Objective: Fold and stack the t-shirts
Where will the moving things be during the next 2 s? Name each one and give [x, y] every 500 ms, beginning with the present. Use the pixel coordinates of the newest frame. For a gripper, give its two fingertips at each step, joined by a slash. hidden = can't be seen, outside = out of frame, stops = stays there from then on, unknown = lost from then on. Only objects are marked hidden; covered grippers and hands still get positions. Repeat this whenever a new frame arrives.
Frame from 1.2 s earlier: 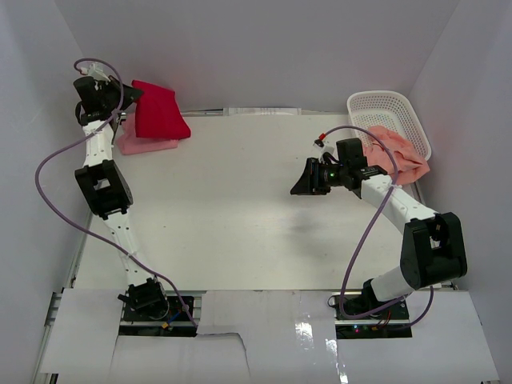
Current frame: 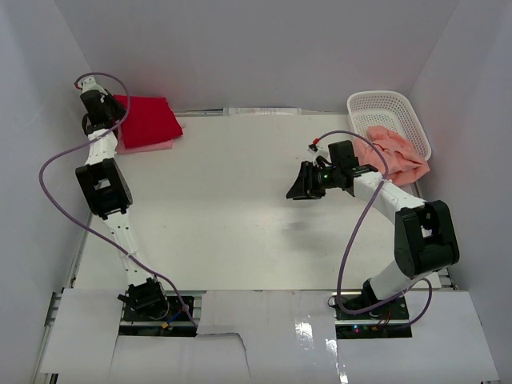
robot's left gripper: [118, 106]/[121, 104] [111, 113]/[127, 102] [131, 118]/[152, 107] [136, 146]/[162, 137] [142, 165]/[168, 158]
robot's right gripper: [287, 196]/[292, 197] [285, 196]/[291, 198] [288, 187]/[296, 187] [296, 185]/[314, 180] [298, 180]/[317, 174]

